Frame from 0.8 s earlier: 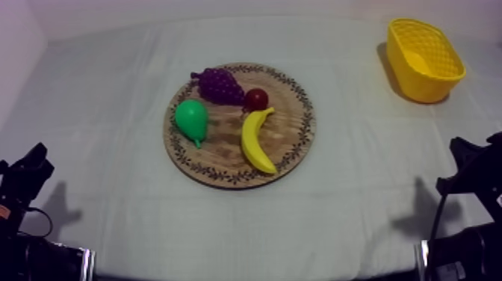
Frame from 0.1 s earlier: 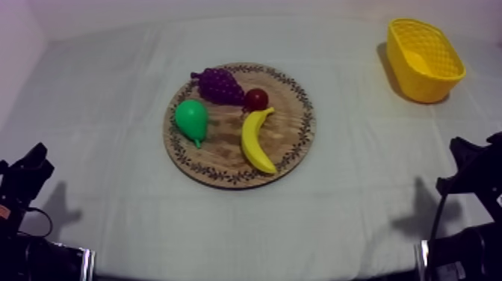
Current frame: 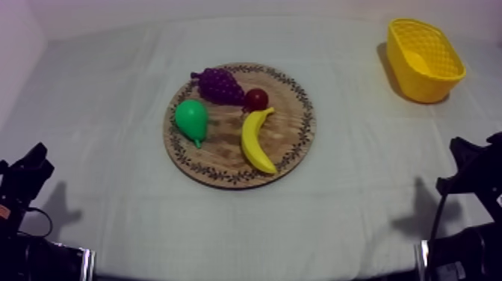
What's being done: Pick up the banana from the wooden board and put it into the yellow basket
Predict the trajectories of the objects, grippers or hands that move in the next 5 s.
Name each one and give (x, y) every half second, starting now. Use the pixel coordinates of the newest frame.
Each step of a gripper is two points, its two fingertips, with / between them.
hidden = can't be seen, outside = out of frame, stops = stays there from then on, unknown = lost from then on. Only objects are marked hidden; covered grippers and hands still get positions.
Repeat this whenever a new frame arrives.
robot's right gripper: (453, 142)/(454, 142) (453, 143)/(453, 142) (452, 145)/(453, 145) (451, 145)/(452, 145) (445, 107)/(446, 106) (367, 82)/(368, 81) (286, 90)/(288, 89) (252, 108)/(283, 95) (241, 119)/(285, 103) (240, 130)/(275, 117) (239, 139)/(269, 125)

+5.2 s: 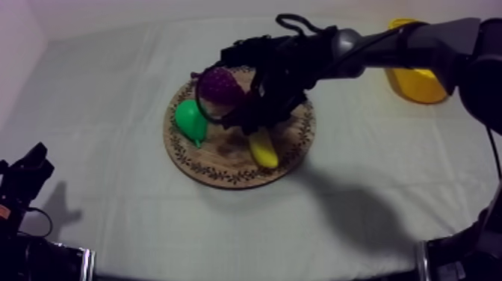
yellow toy banana: (259, 138) (271, 125) (315, 67) (396, 26) (431, 30) (439, 47) (433, 59) hidden hidden hidden hidden
small red toy fruit: (256, 100) hidden (267, 118) (263, 126) (258, 120) (263, 125) (269, 124) (263, 123) (259, 122) (264, 124) (266, 124)
robot's right gripper: (244, 132)/(266, 122) (250, 123)/(265, 114) (299, 41)/(315, 38) (388, 2)/(403, 4) (423, 16)/(436, 19) (429, 37)/(442, 40) (421, 46)/(434, 49) (418, 41)/(438, 48) (439, 42)/(440, 42) (455, 56)/(456, 56) (455, 114)/(455, 114)

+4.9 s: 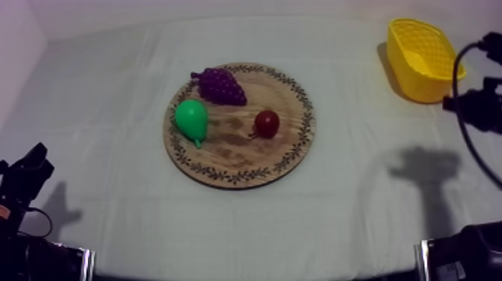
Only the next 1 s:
robot's right gripper: (454, 103)/(455, 103) (455, 139)/(455, 139) (455, 145)/(456, 145)

